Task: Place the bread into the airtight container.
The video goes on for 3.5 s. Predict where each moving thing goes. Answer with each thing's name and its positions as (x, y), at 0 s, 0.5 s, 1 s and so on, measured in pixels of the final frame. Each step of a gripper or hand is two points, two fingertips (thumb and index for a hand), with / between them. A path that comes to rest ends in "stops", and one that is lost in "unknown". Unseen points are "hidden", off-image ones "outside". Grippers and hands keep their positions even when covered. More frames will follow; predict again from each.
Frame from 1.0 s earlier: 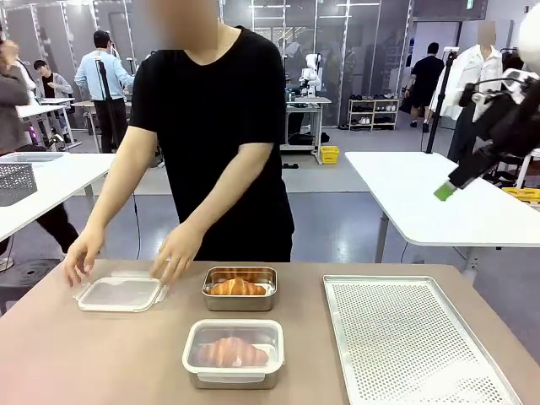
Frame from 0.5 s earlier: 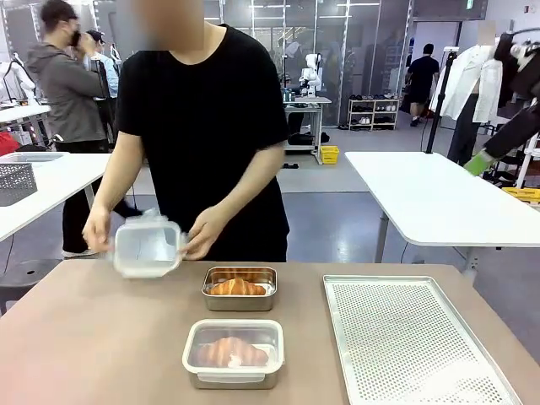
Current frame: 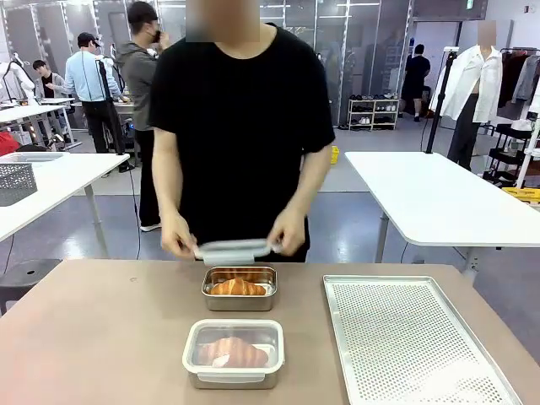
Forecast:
clear plastic lid with white rim: (235, 251) (239, 275) (240, 280) stops
human hand on the left: (197, 251)/(191, 256) (200, 275)/(191, 280) (220, 270)/(214, 294) (231, 268)/(229, 302) (223, 284)/(225, 304) (208, 276)/(204, 295) (192, 239)/(192, 251) (192, 237)/(187, 246)
human hand on the right: (269, 244)/(278, 252) (273, 269)/(285, 279) (259, 267)/(252, 282) (252, 269)/(232, 285) (260, 285)/(245, 295) (294, 259)/(298, 274) (328, 222)/(325, 232) (316, 226)/(316, 234)
robot's right gripper: outside outside/(528, 71) stops

